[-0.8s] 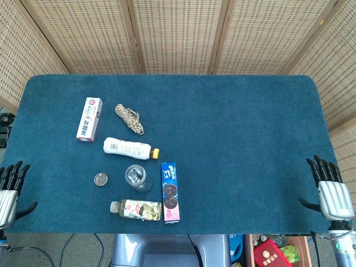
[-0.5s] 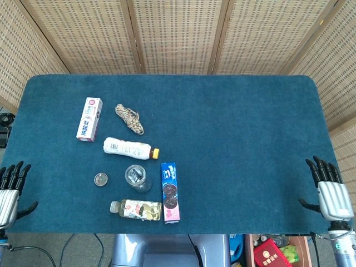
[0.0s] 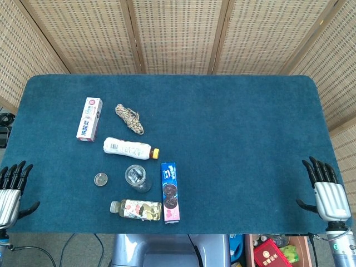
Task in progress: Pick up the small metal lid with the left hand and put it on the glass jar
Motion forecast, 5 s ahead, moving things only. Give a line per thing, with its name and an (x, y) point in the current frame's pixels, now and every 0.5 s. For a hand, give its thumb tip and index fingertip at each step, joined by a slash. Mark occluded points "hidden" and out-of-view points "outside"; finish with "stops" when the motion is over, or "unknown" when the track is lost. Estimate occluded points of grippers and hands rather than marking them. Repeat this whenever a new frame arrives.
left robot hand: (39, 202)/(32, 165) (47, 198)/(43, 160) (61, 190)/(63, 159) (79, 179)/(84, 163) (90, 176)/(94, 169) (93, 180)/(96, 175) (93, 181)/(96, 176) (96, 181)/(99, 176) (99, 181)/(101, 176) (99, 180)/(100, 176) (99, 177)/(100, 173)

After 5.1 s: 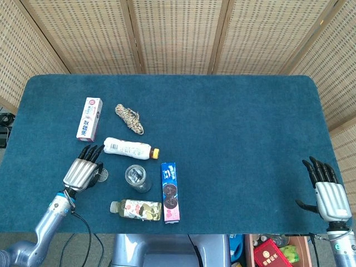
small round metal lid: (101, 175) (94, 165) (110, 161) (130, 166) (137, 172) (136, 174) stops
left robot hand: (99, 176)/(100, 172) (92, 166)/(93, 162) (106, 160)/(108, 157) (128, 165)/(130, 163) (137, 171)/(139, 167) (135, 173)/(138, 168) (132, 172)/(135, 168) (135, 172)/(138, 167) (133, 171)/(141, 159) (131, 170)/(143, 150) (114, 175)/(124, 144)

